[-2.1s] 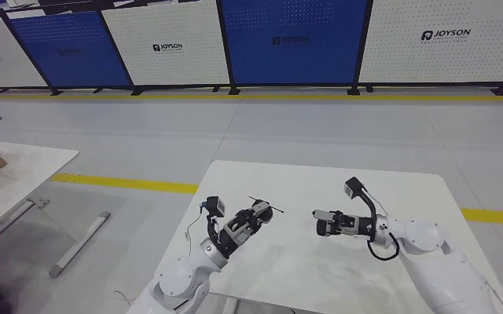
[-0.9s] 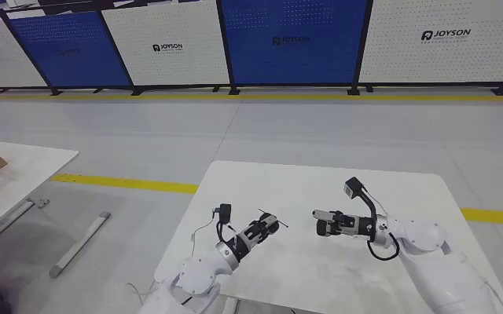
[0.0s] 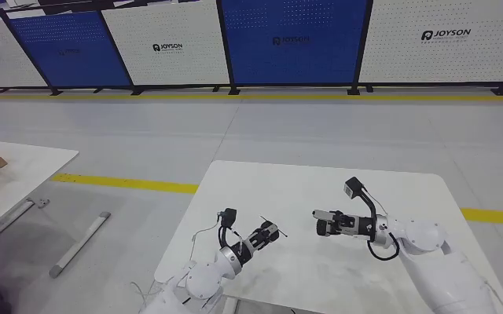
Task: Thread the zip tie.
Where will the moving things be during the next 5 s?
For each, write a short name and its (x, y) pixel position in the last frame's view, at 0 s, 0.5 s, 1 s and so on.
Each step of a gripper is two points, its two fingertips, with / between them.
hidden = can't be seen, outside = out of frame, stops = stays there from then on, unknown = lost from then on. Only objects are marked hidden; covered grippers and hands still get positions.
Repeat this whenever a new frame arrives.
black zip tie: (273, 226) (268, 210) (265, 201) (261, 194) (257, 189) (261, 195) (267, 205) (267, 214) (265, 217) (263, 207) (264, 205)
robot's left gripper: (277, 224)/(277, 224) (277, 214)/(277, 214) (266, 199)/(266, 199) (259, 186)/(258, 186) (259, 186)/(259, 186) (270, 196)/(270, 196) (270, 201)/(270, 201) (268, 215)/(269, 215) (270, 220)/(270, 220) (267, 202)/(267, 201) (267, 202)/(267, 202)

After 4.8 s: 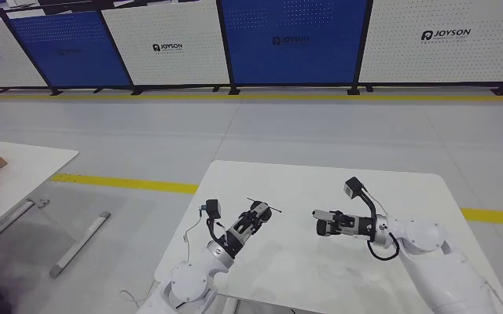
black zip tie: (264, 205) (264, 205) (265, 209) (268, 217) (269, 218) (274, 220) (280, 224) stops
robot's left gripper: (267, 202)/(267, 202) (267, 202)/(267, 202) (267, 208)/(267, 208) (271, 215)/(271, 215) (271, 215)/(271, 215) (276, 217)/(276, 217) (282, 220)/(282, 220) stops
robot's right gripper: (314, 213)/(316, 225) (314, 213)/(316, 225) (314, 213)/(316, 225) (314, 213)/(316, 225) (314, 213)/(316, 225) (314, 213)/(316, 225) (314, 213)/(316, 225) (314, 212)/(320, 224) (338, 208)/(360, 221) (346, 219)/(367, 227) (362, 217)/(394, 234)

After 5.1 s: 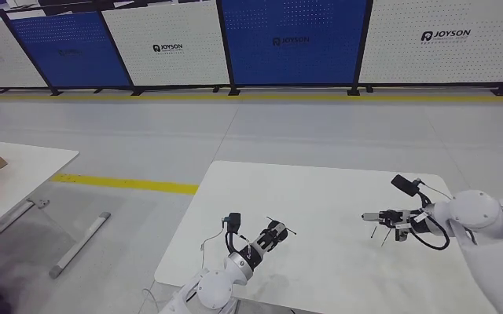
robot's right gripper: (362, 216)/(395, 233) (369, 208)/(405, 228) (360, 208)/(399, 227) (359, 216)/(397, 228) (358, 217)/(393, 227) (355, 216)/(390, 228) (362, 214)/(400, 231) (370, 219)/(400, 233) (368, 221)/(394, 234) (371, 222)/(394, 234) (372, 224)/(395, 235)

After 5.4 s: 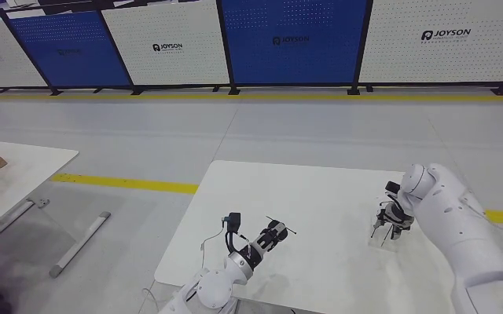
robot's right gripper: (372, 226)/(393, 236) (375, 229)/(391, 236) (377, 230)/(391, 238) (377, 231)/(393, 239) (376, 229)/(394, 238) (375, 224)/(393, 233) (374, 219)/(389, 227) (374, 219)/(393, 229) (375, 217)/(396, 229) (370, 212)/(407, 233) (373, 210)/(409, 221)

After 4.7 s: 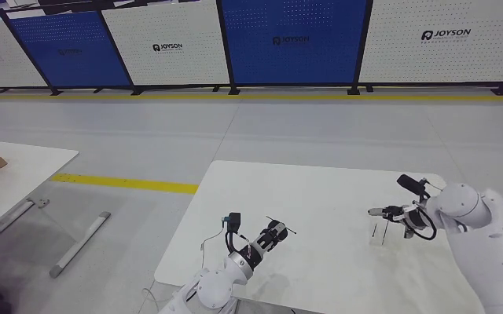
robot's right gripper: (369, 211)/(405, 231) (371, 217)/(408, 225) (367, 223)/(396, 224) (364, 221)/(396, 224) (362, 215)/(396, 218) (367, 210)/(406, 220) (371, 210)/(411, 220) (374, 216)/(404, 225) (376, 220)/(398, 227) (376, 223)/(395, 229) (377, 226)/(392, 231)

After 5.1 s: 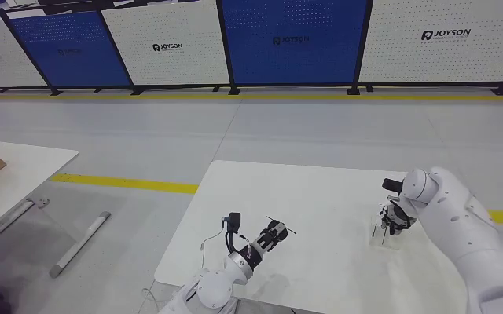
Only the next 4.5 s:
black zip tie: (385, 232) (387, 232) (388, 231) (387, 228) (385, 226) (383, 215) (383, 213) (383, 210) (383, 199) (383, 199)
robot's right gripper: (379, 226)/(391, 230) (381, 229)/(391, 232) (386, 229)/(386, 229) (385, 225)/(385, 225) (383, 223)/(383, 224) (382, 211)/(383, 211) (383, 211)/(383, 211) (382, 209)/(382, 209) (381, 197)/(381, 197) (381, 197)/(381, 197)

